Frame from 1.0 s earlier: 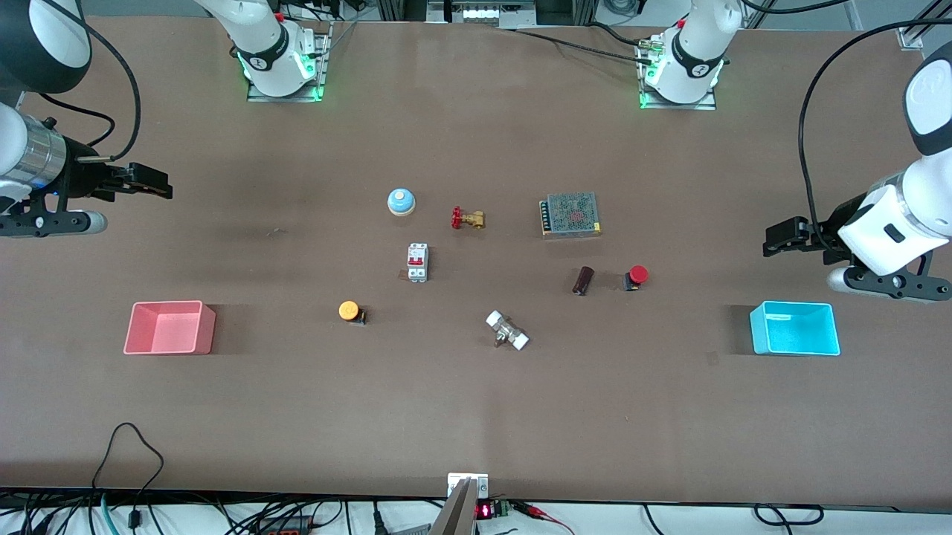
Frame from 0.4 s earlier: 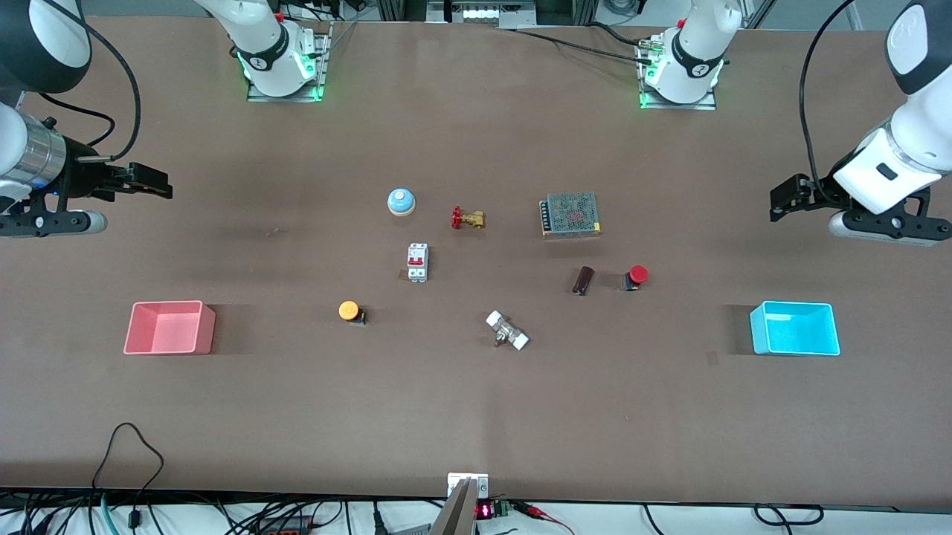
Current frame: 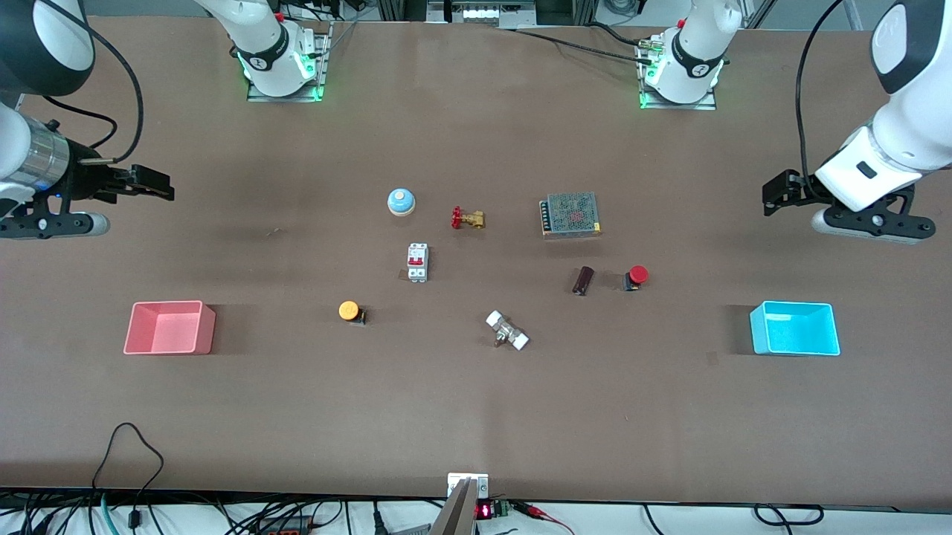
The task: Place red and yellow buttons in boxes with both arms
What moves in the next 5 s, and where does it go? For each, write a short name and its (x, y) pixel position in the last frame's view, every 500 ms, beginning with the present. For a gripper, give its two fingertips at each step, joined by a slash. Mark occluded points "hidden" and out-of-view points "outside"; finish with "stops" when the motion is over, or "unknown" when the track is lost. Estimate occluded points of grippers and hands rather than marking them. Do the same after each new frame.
yellow button: (351, 312) (351, 312) (351, 312) (351, 312) (351, 312) (351, 312) (350, 312) (341, 311) (316, 312) (254, 311) (162, 309)
red button: (635, 278) (635, 278) (635, 278) (635, 278) (635, 278) hidden hidden hidden hidden (798, 318) (800, 323)
robot's left gripper: (768, 212)/(825, 219) (714, 218)/(766, 225) (654, 264)/(701, 269) (628, 291)/(669, 292) (617, 281)/(654, 282) (613, 279)/(642, 280) (628, 290)/(643, 291) (697, 293)/(714, 293) (777, 300)/(796, 300) (783, 320)/(800, 319) (786, 326)/(802, 325)
robot's right gripper: (117, 198)/(169, 195) (161, 235)/(212, 231) (208, 268)/(255, 264) (260, 299)/(303, 296) (302, 303)/(344, 303) (320, 309)/(361, 310) (326, 312)/(365, 313) (339, 314)/(355, 314) (334, 318)/(350, 318) (236, 314)/(254, 312) (158, 308)/(176, 306)

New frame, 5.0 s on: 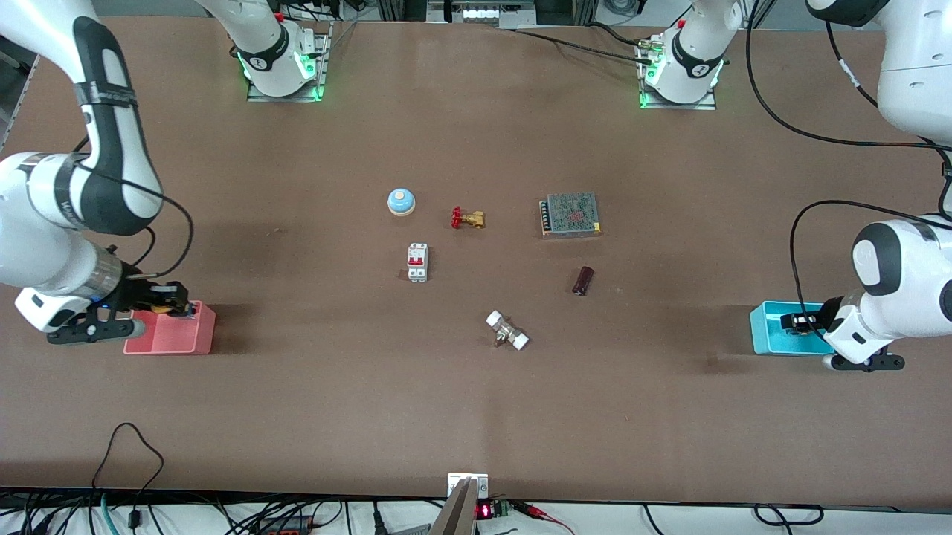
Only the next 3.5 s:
yellow button: (162, 308) (158, 318) (158, 327) (163, 330) (168, 330) stops
robot's left gripper: (787, 325)/(803, 325) (777, 326)/(793, 326) (776, 327)/(794, 326) (773, 330)/(812, 330) (796, 315)/(841, 316) (769, 264)/(821, 269) (764, 227)/(823, 237) (803, 205)/(866, 212)
robot's right gripper: (163, 309)/(181, 307) (150, 318)/(167, 317) (153, 331)/(170, 329) (159, 334)/(178, 332) (150, 334)/(185, 330) (135, 308)/(179, 303) (90, 234)/(142, 233) (101, 204)/(154, 207)

